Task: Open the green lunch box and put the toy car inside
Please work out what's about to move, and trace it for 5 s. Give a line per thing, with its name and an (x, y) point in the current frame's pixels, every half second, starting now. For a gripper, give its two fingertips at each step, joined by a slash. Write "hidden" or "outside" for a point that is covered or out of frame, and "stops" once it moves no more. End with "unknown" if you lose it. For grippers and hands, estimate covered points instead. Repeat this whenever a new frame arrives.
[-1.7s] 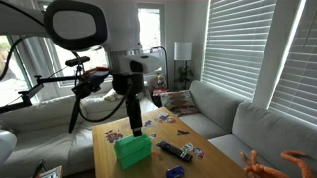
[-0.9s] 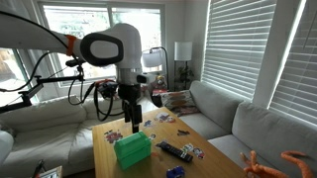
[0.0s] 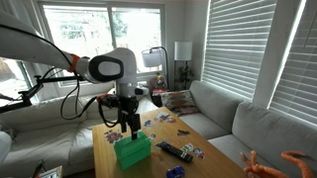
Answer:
green lunch box: (133, 150) (133, 150) (134, 150) (134, 150) (135, 149) (135, 147) (135, 144) (135, 137) (135, 133) stops
gripper: (135, 139)/(125, 132) (135, 143)/(126, 136) (136, 147)/(126, 139) (137, 148)/(130, 141) (138, 145)/(130, 138) (137, 143)/(130, 134) (136, 143)/(130, 133) (135, 136)/(131, 125) (136, 132)/(133, 119) stops

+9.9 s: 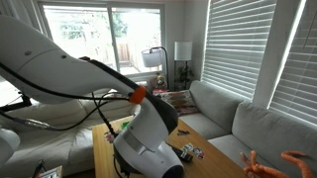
gripper: (137, 135)/(135, 117) (140, 137)/(138, 119) (142, 143)/(140, 124) (143, 146)/(141, 126) (146, 150)/(143, 128) (148, 151)/(144, 128) (150, 159)/(146, 135) (164, 175)/(157, 150) outside/(166, 155) (177, 176)/(169, 155) outside/(172, 160)

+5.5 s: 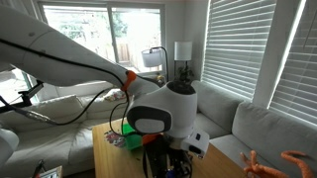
blue toy car: (175, 173) (175, 172) (168, 156) (157, 133) (152, 129) (145, 125) (137, 122) (136, 125) (135, 129) stops
gripper: outside/(173, 166) (178, 176)/(174, 168) (174, 163)/(170, 156) (161, 133)/(157, 129) (158, 132)/(154, 127) (148, 125)/(145, 121) (140, 122)/(137, 119) (138, 127)/(136, 123) (139, 128)/(135, 120) (141, 116)/(136, 106) (133, 106)/(127, 96)

